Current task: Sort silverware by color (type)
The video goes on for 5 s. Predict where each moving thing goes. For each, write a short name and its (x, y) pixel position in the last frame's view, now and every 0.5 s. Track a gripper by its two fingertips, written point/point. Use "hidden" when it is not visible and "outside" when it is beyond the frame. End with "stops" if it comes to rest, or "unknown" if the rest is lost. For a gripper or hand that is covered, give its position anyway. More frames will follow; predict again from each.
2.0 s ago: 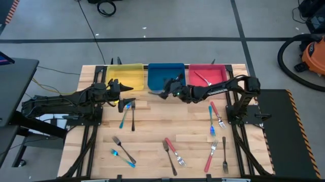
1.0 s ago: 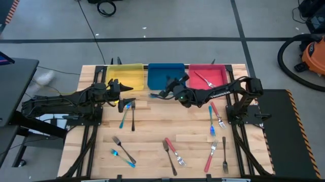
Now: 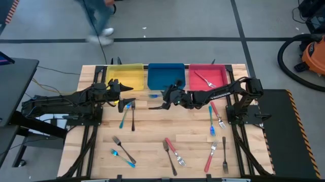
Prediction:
robot's right gripper: (161, 91)/(163, 86) (152, 101)/(154, 95) (146, 99)/(148, 94) (146, 101)/(149, 97) (148, 99)/(150, 95) (148, 99)/(150, 95) (149, 98)/(151, 93) (149, 98)/(150, 93) (148, 98)/(149, 95) (150, 95)/(150, 95) (151, 95)/(151, 95)

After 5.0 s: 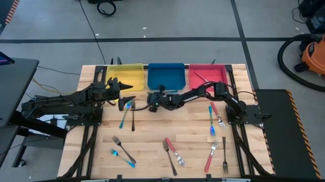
robot's right gripper: (151, 95)/(151, 95) (151, 95)/(151, 95) (153, 93)/(154, 92) (155, 92)/(155, 91) (154, 93)/(155, 91) (153, 92)/(155, 88) (154, 90)/(154, 90) stops

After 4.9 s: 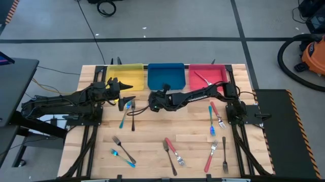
iridescent blue fork: (166, 92) (166, 85) (166, 79) stops
robot's left gripper: (133, 87)/(136, 96) (133, 87)/(136, 96) (132, 85)/(135, 94) (132, 85)/(135, 94) (132, 86)/(135, 95) (129, 81)/(134, 90) (129, 82)/(134, 90) (128, 84)/(133, 89) (123, 89)/(128, 91) (124, 94)/(130, 97) (126, 98)/(132, 101)
robot's right gripper: (155, 92)/(155, 92) (155, 84)/(155, 84) (157, 77)/(157, 77) (157, 76)/(158, 75) (157, 75)/(158, 73) (155, 71)/(156, 69) (160, 62)/(161, 59) (164, 61)/(165, 59) (164, 62)/(165, 59) (166, 64)/(166, 62) (167, 67)/(168, 65)

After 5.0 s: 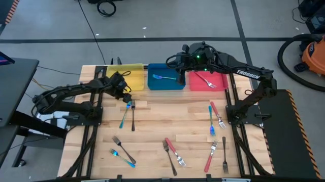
iridescent blue fork: (125, 114) (125, 114) (125, 115) (126, 115) (126, 115) (127, 115) (128, 115) (131, 113) (134, 112) (143, 95) (153, 77)
robot's left gripper: (126, 98)/(132, 101) (128, 99)/(134, 102) (130, 100)/(133, 102) (129, 100)/(132, 102) (130, 101)/(132, 103) (131, 101)/(132, 102) (132, 103)/(132, 103) (134, 101)/(134, 101) (136, 97)/(136, 97) (143, 76)/(143, 76) (145, 62)/(145, 62)

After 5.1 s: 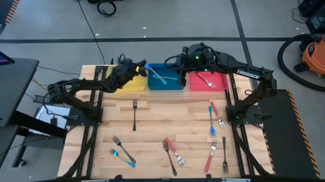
iridescent blue fork: (155, 73) (163, 70) (168, 70) (168, 72) (168, 74) (168, 75) (168, 76) (167, 76) (165, 78) stops
robot's left gripper: (146, 61)/(146, 61) (155, 59)/(155, 59) (160, 59)/(160, 59) (160, 62)/(160, 62) (159, 63)/(159, 63) (160, 64)/(160, 64) (161, 64)/(162, 64) (161, 63)/(165, 64) (158, 67)/(162, 68) (155, 68)/(159, 69) (150, 70)/(154, 73)

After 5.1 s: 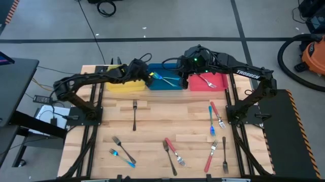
robot's left gripper: (147, 72)/(151, 75) (133, 82)/(136, 85) (134, 73)/(137, 77) (125, 60)/(129, 63) (128, 72)/(131, 75) (133, 87)/(136, 89) (131, 98)/(135, 100) (131, 100)/(134, 101) (132, 98)/(135, 99) (133, 100)/(136, 101) (135, 101)/(137, 102)
robot's right gripper: (172, 74)/(172, 72) (172, 74)/(172, 71) (180, 56)/(181, 54) (187, 47)/(188, 45) (185, 42)/(187, 40) (184, 45)/(186, 43) (183, 49)/(184, 47) (181, 51)/(182, 49) stops

